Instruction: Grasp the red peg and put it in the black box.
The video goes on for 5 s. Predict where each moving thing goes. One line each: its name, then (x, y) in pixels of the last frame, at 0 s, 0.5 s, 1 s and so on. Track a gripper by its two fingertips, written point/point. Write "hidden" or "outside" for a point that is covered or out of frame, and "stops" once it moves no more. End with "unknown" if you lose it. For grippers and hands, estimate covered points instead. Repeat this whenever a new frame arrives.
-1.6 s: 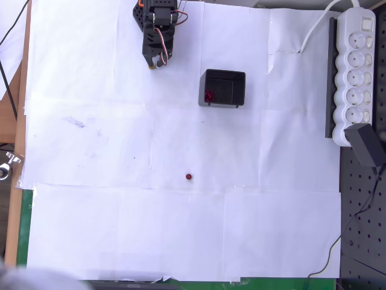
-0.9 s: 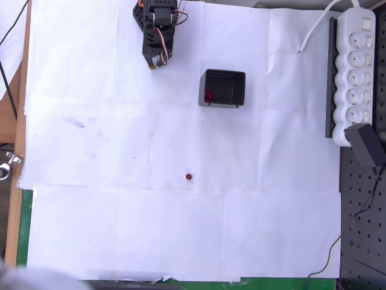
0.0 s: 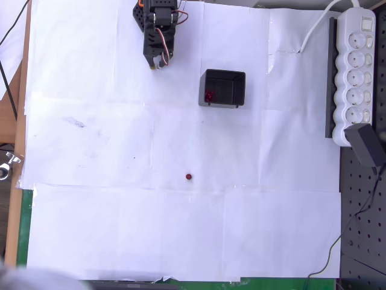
black robot gripper: (153, 68)/(160, 68) (155, 88)/(160, 88) (156, 109)/(160, 109) (163, 133)/(175, 132) (167, 139)/(190, 134) (171, 150)/(199, 141) (175, 163)/(204, 153) (178, 174)/(207, 165) (180, 178)/(209, 168) stops

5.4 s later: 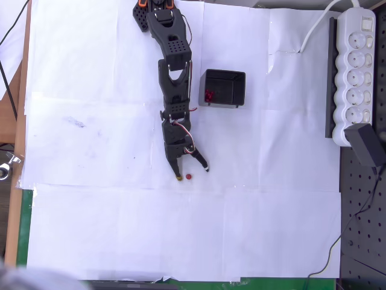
red peg: (189, 176) (186, 178) (181, 170) (180, 150) (202, 114) (221, 94) (220, 95) (218, 96) stops
black robot gripper: (180, 179)/(207, 170) (180, 179)/(193, 176) (177, 171)/(184, 170) (175, 151)/(184, 149) (197, 113)/(206, 111) (219, 90)/(231, 85) (216, 87)/(230, 81) (195, 93)/(204, 89) (173, 98)/(178, 97) (155, 86)/(160, 86) (154, 77)/(159, 76)

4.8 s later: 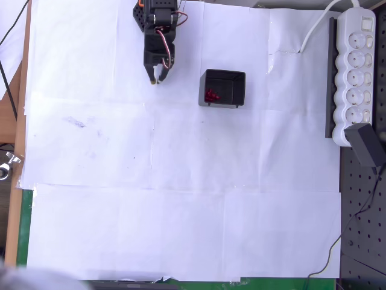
black robot gripper: (154, 83)/(158, 82) (155, 68)/(160, 68) stops

